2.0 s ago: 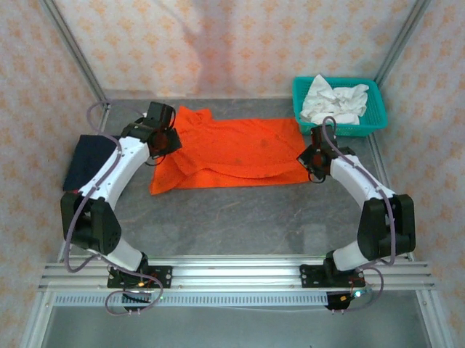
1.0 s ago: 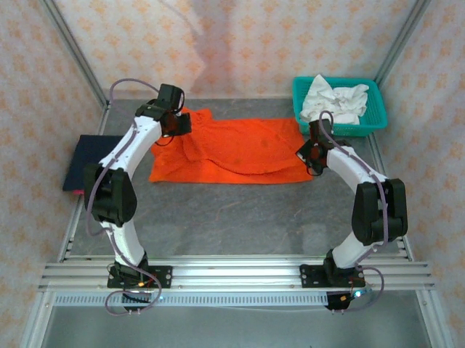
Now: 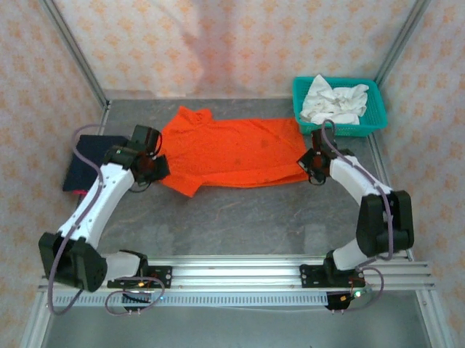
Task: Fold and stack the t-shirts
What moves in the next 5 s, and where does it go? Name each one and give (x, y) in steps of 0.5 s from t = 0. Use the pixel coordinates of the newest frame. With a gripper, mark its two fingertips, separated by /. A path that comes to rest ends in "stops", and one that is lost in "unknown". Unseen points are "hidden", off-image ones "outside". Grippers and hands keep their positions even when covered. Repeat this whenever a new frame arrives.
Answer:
orange t-shirt: (228, 152) (226, 162) (225, 162) (225, 157) (225, 156) (226, 155) stops
robot's left gripper: (160, 173)/(160, 173) (152, 205)/(152, 205) (156, 193)/(156, 193) (159, 169)/(159, 169) (160, 164)/(160, 164) (158, 165)/(158, 165) (161, 154)/(161, 154) (164, 145)/(164, 145) (170, 142)/(170, 142) (171, 144)/(171, 144) (172, 140)/(172, 140)
robot's right gripper: (307, 167)/(307, 167) (311, 188)/(311, 188) (309, 182)/(309, 182) (307, 173)/(307, 173) (312, 203)/(312, 203) (311, 191)/(311, 191) (308, 180)/(308, 180) (305, 171)/(305, 171) (304, 170)/(304, 170) stops

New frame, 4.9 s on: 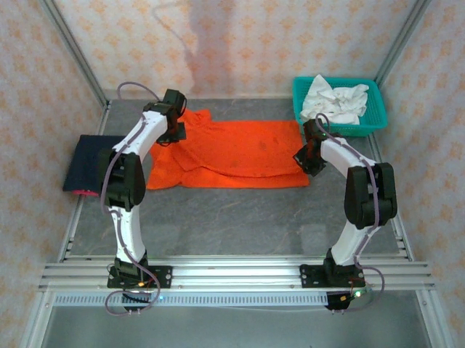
orange t-shirt: (226, 152) (226, 152) (226, 152) (227, 152) (228, 156) (230, 167) stops
robot's left gripper: (172, 139)/(172, 139) (162, 144)/(179, 141) (154, 157)/(174, 149) (161, 180)/(167, 176) (154, 183)/(161, 179) (156, 202)/(163, 197) (160, 192)/(181, 177) (180, 189)/(188, 178) (188, 188)/(192, 182) (193, 175)/(193, 175) (199, 161)/(199, 161)
robot's right gripper: (303, 168)/(304, 168) (297, 157)/(306, 168) (293, 151)/(307, 161) (273, 174)/(283, 179) (281, 171)/(290, 176) (286, 182)/(295, 188) (294, 167)/(306, 177) (304, 171)/(314, 182) stops

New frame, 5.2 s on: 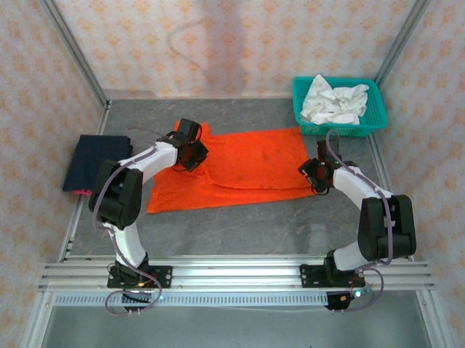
robot's left gripper: (202, 158)/(202, 158) (203, 163)/(212, 157) (184, 160)/(205, 146) (181, 172)/(198, 155) (187, 160)/(202, 144) (187, 156)/(203, 139) (171, 171)/(189, 155) (167, 188)/(185, 172) (167, 188)/(185, 171) (190, 184)/(208, 167) (192, 186)/(208, 169)
robot's right gripper: (303, 171)/(313, 182) (303, 171)/(313, 182) (303, 171)/(312, 182) (302, 172)/(312, 183) (302, 172)/(312, 183) (305, 175)/(315, 186) (304, 177)/(310, 184) (305, 171)/(305, 171) (299, 156)/(308, 167) (276, 165)/(287, 175) (252, 176)/(260, 184)

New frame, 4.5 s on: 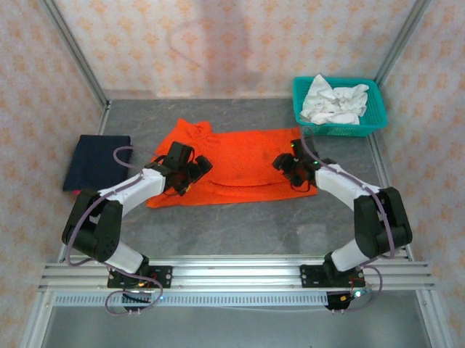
orange t-shirt: (229, 165) (228, 165) (226, 164) (223, 164) (222, 165) (222, 165) (223, 165) (224, 167) (227, 173) (230, 178) (231, 180)
robot's left gripper: (189, 184)/(207, 168) (192, 186)/(208, 168) (184, 193)/(200, 175) (180, 195)/(196, 176) (175, 196)/(191, 177) (175, 196)/(190, 178) (168, 170)/(186, 153) (158, 180)/(177, 164) (164, 191)/(183, 176) (163, 157)/(182, 142) (172, 133)/(187, 123)
robot's right gripper: (277, 165)/(288, 175) (252, 176)/(260, 184) (255, 163)/(263, 172) (243, 159)/(252, 166) (211, 179)/(220, 185) (227, 162)/(236, 168) (256, 153)/(267, 159) (275, 163)/(285, 169) (287, 175)/(297, 182) (285, 157)/(304, 166) (291, 149)/(312, 160)

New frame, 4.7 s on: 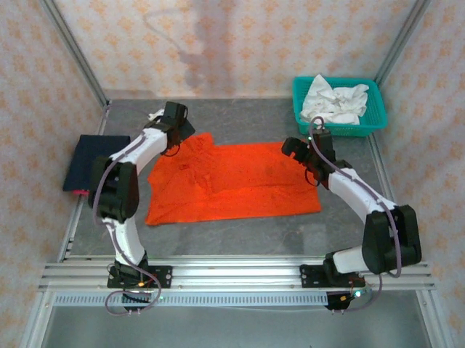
orange t-shirt: (231, 181) (231, 180) (231, 180) (231, 180) (231, 180) (231, 181) (231, 182) (231, 183) (232, 187) (232, 192) (232, 191)
robot's left gripper: (165, 144)/(185, 130) (176, 127)/(187, 120) (177, 136)/(184, 132) (180, 134)/(180, 134) (180, 135)/(180, 135) (181, 139)/(181, 139) (179, 146)/(179, 146) (180, 139)/(180, 139) (178, 151)/(178, 151) (178, 147)/(178, 147) (178, 145)/(178, 145)
robot's right gripper: (289, 145)/(310, 156) (291, 150)/(312, 161) (292, 152)/(312, 162) (293, 153)/(312, 162) (292, 140)/(304, 145) (295, 154)/(304, 158) (296, 163)/(308, 169) (273, 163)/(284, 167) (280, 181)/(291, 185) (295, 162)/(308, 169) (301, 149)/(310, 153)

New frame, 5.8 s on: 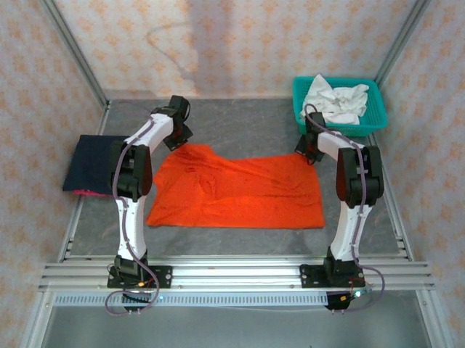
orange t-shirt: (232, 191) (231, 181) (231, 183) (231, 189) (232, 194) (233, 197) (233, 199) stops
robot's left gripper: (179, 143)/(179, 143) (180, 127)/(180, 127) (178, 136)/(178, 136) (176, 145)/(176, 145) (173, 167)/(173, 167) (166, 177)/(166, 177) (163, 185)/(163, 185) (160, 191)/(160, 191) (159, 199)/(159, 199) (160, 204)/(160, 204) (159, 210)/(162, 208)
robot's right gripper: (307, 153)/(307, 153) (312, 143)/(312, 143) (315, 149)/(315, 149) (315, 161)/(315, 161) (316, 171)/(316, 171) (318, 174)/(318, 174) (319, 178)/(319, 178) (319, 183)/(319, 183) (318, 192)/(318, 192) (317, 201)/(317, 201) (314, 201)/(319, 204)

